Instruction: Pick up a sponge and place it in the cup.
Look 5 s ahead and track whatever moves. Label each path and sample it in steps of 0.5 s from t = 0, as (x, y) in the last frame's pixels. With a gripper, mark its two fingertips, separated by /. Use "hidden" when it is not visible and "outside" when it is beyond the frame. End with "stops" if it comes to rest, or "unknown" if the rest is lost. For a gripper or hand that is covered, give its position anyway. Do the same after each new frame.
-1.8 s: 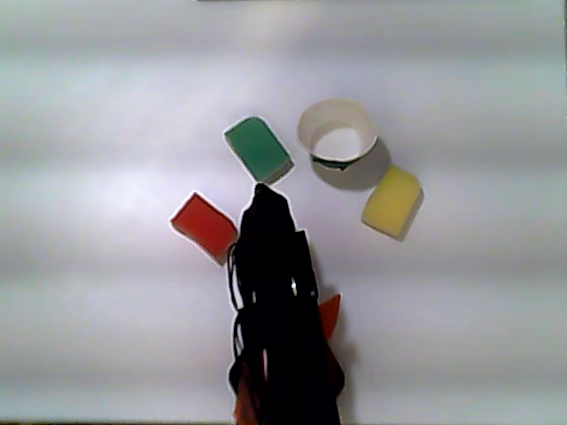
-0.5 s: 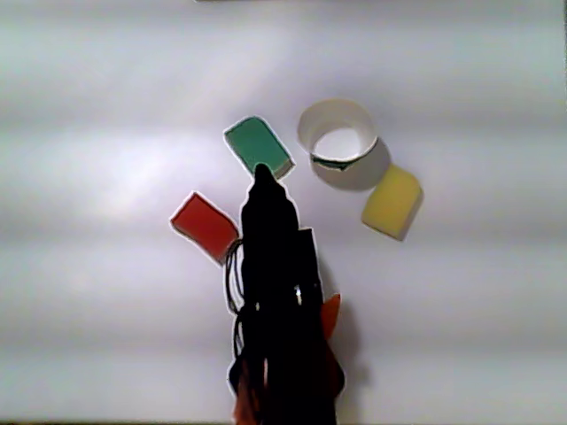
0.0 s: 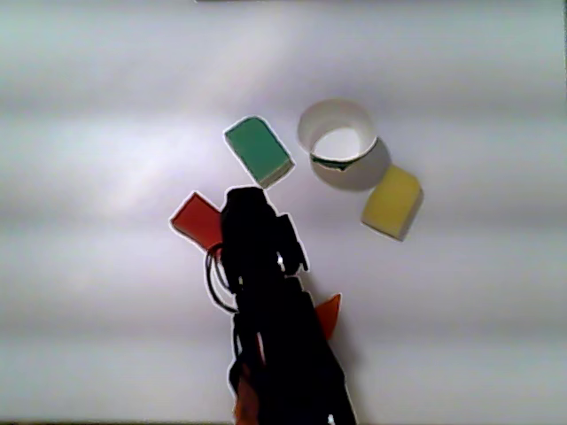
red sponge: (206, 228) hidden hidden hidden hidden hidden (209, 173) hidden (330, 108) (338, 111) (342, 121)
black robot gripper: (245, 197)/(249, 208) (222, 204)/(233, 227) (200, 209)/(218, 241) (198, 208)/(216, 242) (201, 215)/(213, 237) (206, 220)/(212, 232) (206, 167)/(211, 179) (260, 105)/(262, 118) (307, 103)/(307, 116) (334, 106)/(332, 119) (337, 107)/(333, 135)

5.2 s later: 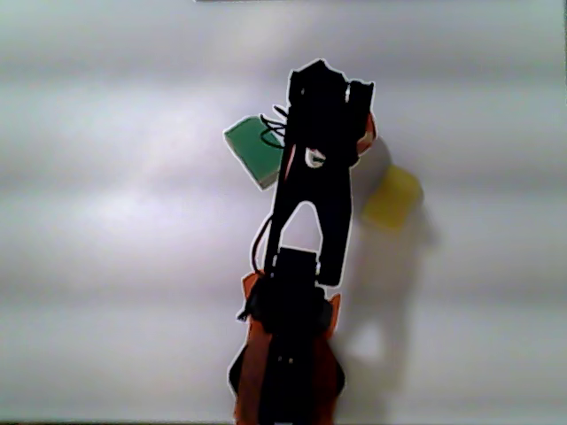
black robot gripper: (336, 106)/(330, 143) (283, 147)/(284, 178) (265, 165)/(267, 185) (278, 169)/(280, 179) (284, 184)/(286, 191) (288, 206)/(288, 213) (291, 218)/(291, 225) stops

